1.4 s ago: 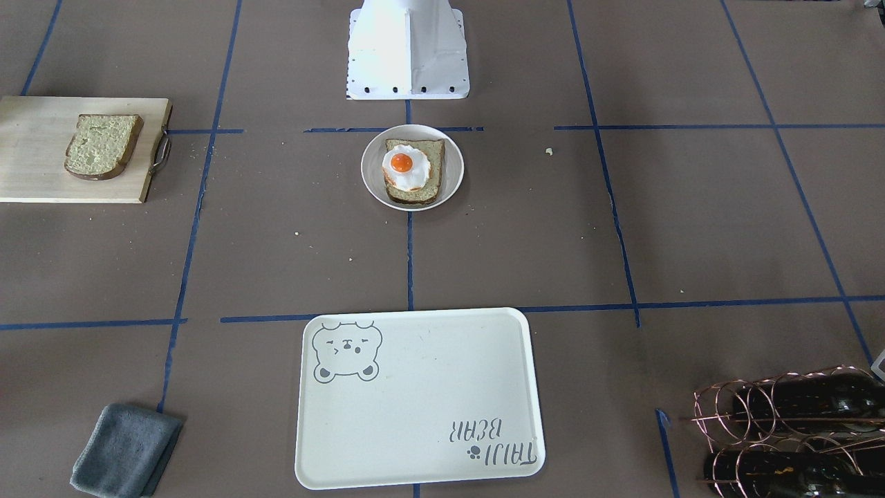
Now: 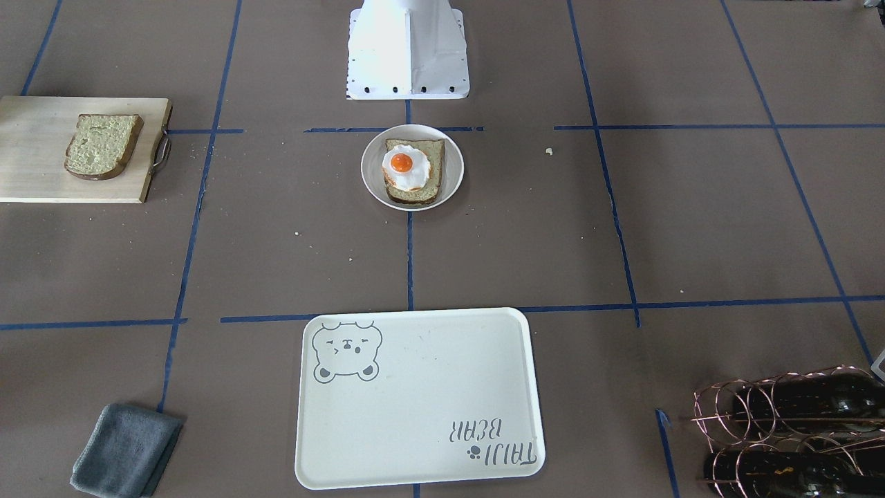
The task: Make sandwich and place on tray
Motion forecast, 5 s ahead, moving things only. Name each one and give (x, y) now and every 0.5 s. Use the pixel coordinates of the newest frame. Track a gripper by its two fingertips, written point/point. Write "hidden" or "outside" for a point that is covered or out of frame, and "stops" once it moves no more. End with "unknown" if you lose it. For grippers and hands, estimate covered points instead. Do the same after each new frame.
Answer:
top bread slice: (102, 145) (102, 145) (102, 145) (102, 145) (102, 145) (102, 145) (102, 145) (102, 145) (111, 140) (125, 132) (138, 124)
robot's right gripper: outside outside (3, 148)/outside (74, 158)/(37, 167) (81, 151)/(56, 157) (86, 145)/(61, 151) (85, 146)/(63, 151) (85, 146)/(66, 151) (83, 148)/(71, 151) (82, 148)/(78, 149) (107, 129)/(104, 130)

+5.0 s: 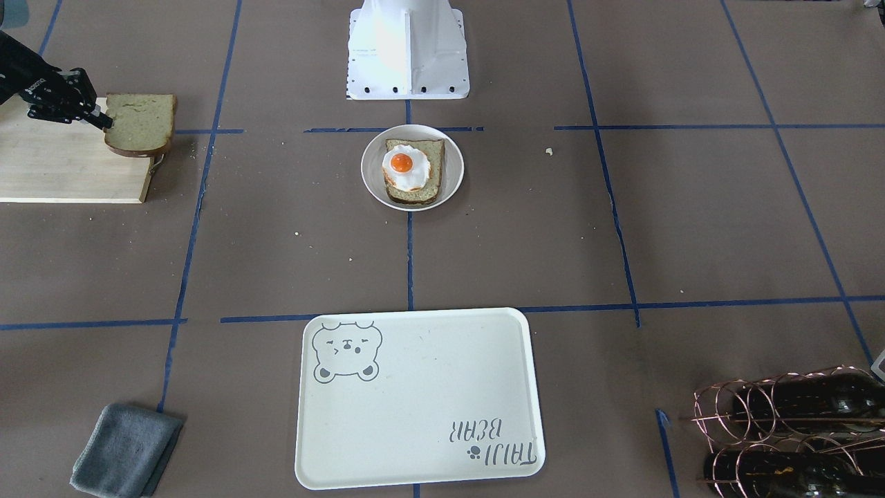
top bread slice: (140, 123) (223, 130) (307, 138) (390, 145) (399, 150) (408, 154) stops
robot's left gripper: outside outside outside outside outside outside outside outside outside outside (798, 192)/(745, 160)
robot's right gripper: (110, 127)/(108, 128) (181, 135)/(179, 137) (289, 148)/(287, 149) (372, 144)/(370, 146) (388, 151)/(386, 152) (387, 158)/(385, 159) (386, 157)/(366, 166) (347, 163)/(299, 172) (228, 204)/(169, 214) (34, 206)/outside outside

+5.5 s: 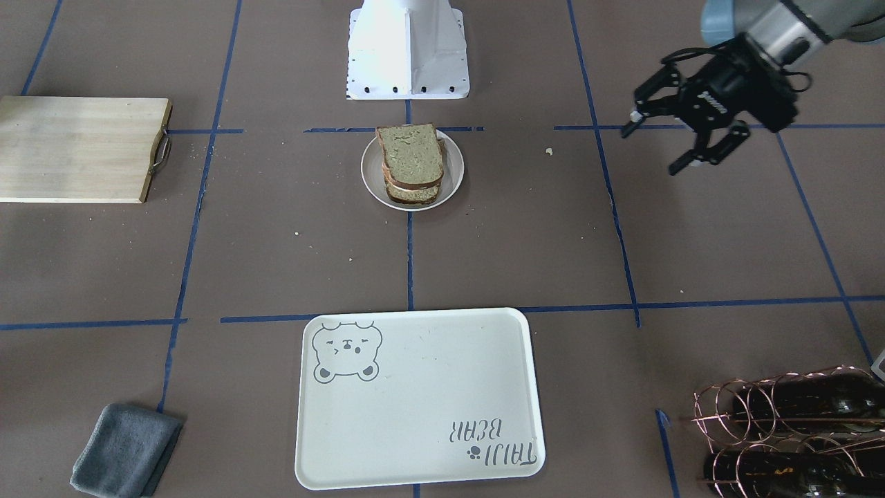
top bread slice: (411, 155) (411, 155) (411, 155) (411, 155) (411, 155) (410, 155) (404, 173) (406, 237) (408, 301) (410, 342) (412, 363)
round white plate: (412, 167) (412, 167) (412, 167) (412, 167) (412, 167) (411, 167) (407, 185) (410, 251) (412, 316) (414, 356) (416, 376)
bottom bread slice: (413, 170) (413, 170) (413, 170) (413, 170) (413, 170) (413, 170) (409, 189) (412, 255) (415, 320) (417, 360) (419, 378)
robot's left gripper: (606, 164)/(563, 133) (523, 161)/(483, 149) (482, 171)/(456, 168) (473, 180)/(453, 178) (465, 177)/(451, 175) (458, 175)/(453, 174) (450, 169)/(448, 169) (462, 200)/(460, 200) (475, 295)/(473, 295) (476, 371)/(473, 371) (482, 387)/(471, 388)

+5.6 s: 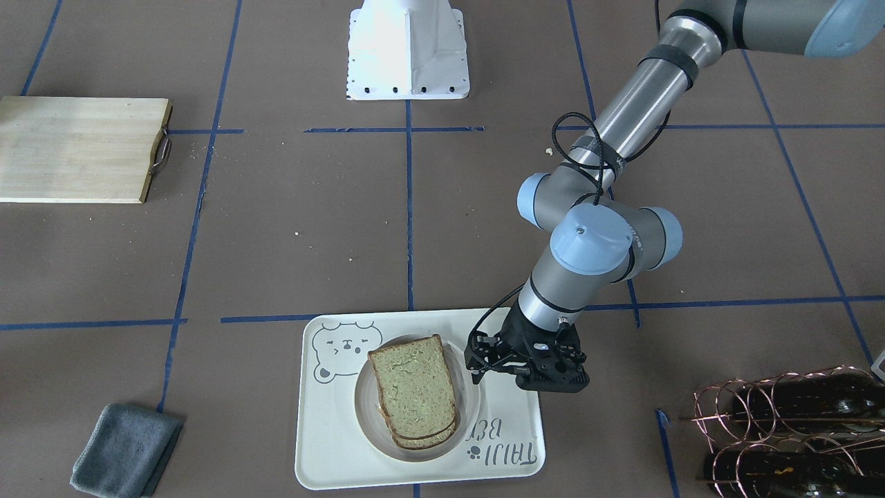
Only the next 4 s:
robot's left gripper: (512, 387)/(476, 385) (571, 319)/(516, 311) (750, 239)/(688, 226) outside/(864, 175) outside outside stops

